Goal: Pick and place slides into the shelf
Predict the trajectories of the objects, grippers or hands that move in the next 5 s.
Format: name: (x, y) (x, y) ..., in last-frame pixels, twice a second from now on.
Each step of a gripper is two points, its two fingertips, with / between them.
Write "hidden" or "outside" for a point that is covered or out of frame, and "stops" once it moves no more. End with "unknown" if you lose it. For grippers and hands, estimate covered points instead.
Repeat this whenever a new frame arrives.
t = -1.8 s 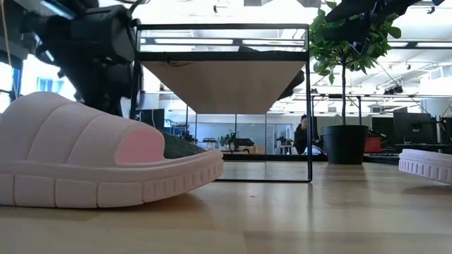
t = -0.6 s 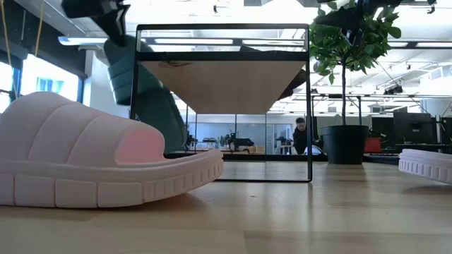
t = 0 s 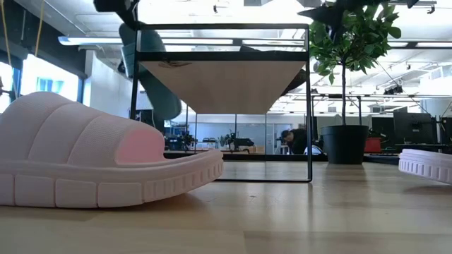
dark green slide: (150, 71) (154, 46) (163, 34) (171, 25) (172, 23) (194, 19) hidden hidden hidden hidden hidden
robot's left gripper: (136, 31)/(135, 32) (139, 3)/(138, 4) outside outside outside outside outside outside outside outside outside
robot's right gripper: outside/(296, 15) outside/(268, 11) (220, 2)/(224, 11) (194, 26)/(199, 32) (191, 33)/(193, 36) (214, 30)/(215, 30) outside outside outside outside outside

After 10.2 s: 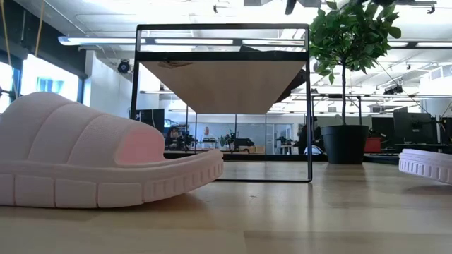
dark green slide: hidden (150, 29) (137, 77) (127, 103) (116, 113) (111, 119) (114, 123) (119, 133) (123, 143) stops
robot's left gripper: outside (119, 20)/(120, 19) (94, 61)/(96, 62) (97, 95)/(97, 96) (80, 100)/(81, 102) (71, 97)/(73, 100) (66, 94)/(73, 101) (78, 80)/(90, 82) (122, 61)/(129, 54) (128, 56)/(129, 48) (129, 53)/(125, 43)
robot's right gripper: outside outside outside/(264, 6) outside outside/(310, 3) (344, 4)/(341, 22) outside outside outside outside outside

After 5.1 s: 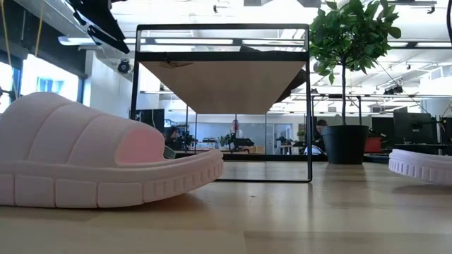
pink slide: (423, 167) (423, 167) (405, 166) (386, 160) (376, 159) (378, 156) (380, 152) (376, 155) (367, 156) (351, 158) (327, 157)
black-framed wooden shelf: (222, 101) (222, 101) (222, 101) (213, 101) (207, 101) (206, 101) (205, 101) (202, 101) (194, 101) (185, 101) (184, 101)
robot's left gripper: (128, 53)/(125, 42) (129, 52)/(125, 42) (129, 52)/(125, 42) (128, 52)/(124, 42) (128, 52)/(123, 42) (128, 52)/(123, 42) (128, 52)/(123, 42) (128, 52)/(124, 42) (128, 52)/(124, 42) (122, 53)/(115, 41) (87, 68)/(72, 51)
robot's right gripper: outside outside outside outside (441, 124)/(443, 124) (447, 160)/(450, 160) (431, 168)/(434, 169) (420, 165)/(420, 165) (380, 157)/(380, 157) (381, 163)/(381, 163) (342, 158)/(342, 158)

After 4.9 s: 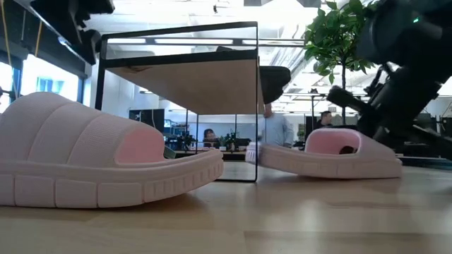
pink slide: (328, 157) (321, 157) (313, 156) (305, 156) (317, 157) (320, 157) (320, 157) (320, 157) (320, 157) (308, 155) (294, 152)
black-framed wooden shelf: (184, 101) (182, 101) (178, 100) (173, 99) (188, 98) (193, 97) stops
robot's left gripper: (93, 62)/(79, 46) (97, 80)/(85, 64) (104, 93)/(91, 77) (109, 94)/(96, 76) (107, 69)/(94, 51) (109, 66)/(98, 51) stops
robot's right gripper: (349, 162)/(349, 162) (347, 159)/(347, 159) (338, 150)/(338, 150) (335, 137)/(335, 137) (325, 128)/(325, 128) (339, 119)/(339, 119) (377, 134)/(377, 134) (372, 132)/(390, 146) (363, 145)/(382, 159) (354, 156)/(373, 169) (356, 161)/(357, 162)

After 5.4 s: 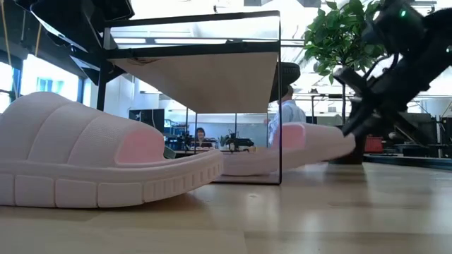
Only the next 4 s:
pink slide: (282, 150) (258, 146) (227, 147) (226, 150) (230, 152) stops
pink slide: (93, 157) (93, 157) (93, 157) (93, 157) (93, 157) (93, 157) (93, 157) (89, 156) (78, 156)
robot's left gripper: (111, 67)/(101, 52) (117, 70)/(108, 56) (119, 71)/(110, 58) (118, 72)/(110, 59) (120, 72)/(112, 59) (121, 73)/(113, 60) (119, 72)/(111, 59) stops
robot's right gripper: (340, 140)/(340, 140) (321, 137)/(321, 137) (292, 148)/(292, 148) (294, 150)/(297, 153) (288, 142)/(314, 165) (317, 119)/(349, 144) (309, 49)/(345, 98) (207, 110)/(235, 163) (209, 137)/(245, 186)

